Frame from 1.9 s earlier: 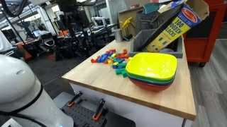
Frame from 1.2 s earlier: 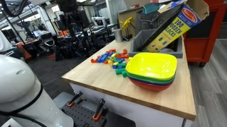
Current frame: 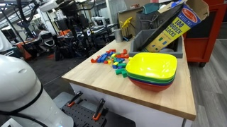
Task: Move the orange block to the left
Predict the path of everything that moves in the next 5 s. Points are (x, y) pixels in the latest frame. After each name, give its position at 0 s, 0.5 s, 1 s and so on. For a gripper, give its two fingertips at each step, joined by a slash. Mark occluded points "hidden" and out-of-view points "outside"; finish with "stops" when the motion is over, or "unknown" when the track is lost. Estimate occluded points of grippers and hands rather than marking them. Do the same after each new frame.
gripper: (86, 36)/(77, 37) (85, 36)/(79, 36) (89, 35)/(84, 34) (90, 36)/(85, 35) (91, 39)/(87, 39) (94, 42)/(90, 41) (95, 45)/(91, 44) (93, 49)/(90, 47) (93, 50)/(90, 48) (93, 50)/(90, 48) (94, 57)/(92, 54)

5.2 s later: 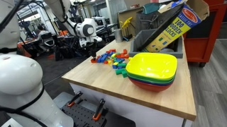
orange block: (94, 61) (94, 61) (93, 61) (93, 61) (94, 61) (94, 59) (93, 57) (96, 55) (99, 53) (100, 54) (107, 51)
gripper: (95, 60)/(93, 56) (94, 60)/(93, 56) (91, 59)/(91, 55) (92, 62)/(93, 58) (93, 62)/(94, 59) (93, 61)/(94, 60) (93, 59)/(93, 57) (97, 57)/(97, 56) (99, 54)/(99, 53) (99, 55)/(99, 54) (107, 54)/(106, 53)

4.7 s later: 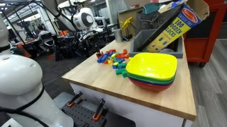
orange block: (100, 55) (111, 50) (119, 46) (126, 46) (130, 48) hidden hidden hidden hidden hidden hidden
gripper: (100, 56)/(100, 55) (111, 52)/(111, 51) (120, 47)/(119, 47) (127, 48)/(125, 48) (131, 48)/(129, 49) (134, 49)/(132, 49) (137, 44)/(134, 46) (136, 40)/(130, 44) (130, 37)/(124, 39) (122, 37)/(118, 37) (116, 41)/(112, 40)

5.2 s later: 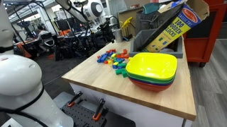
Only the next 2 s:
gripper: (113, 43)/(109, 42) (105, 49)/(100, 47) (102, 52)/(96, 51) (99, 48)/(92, 47) (93, 46)/(85, 45)

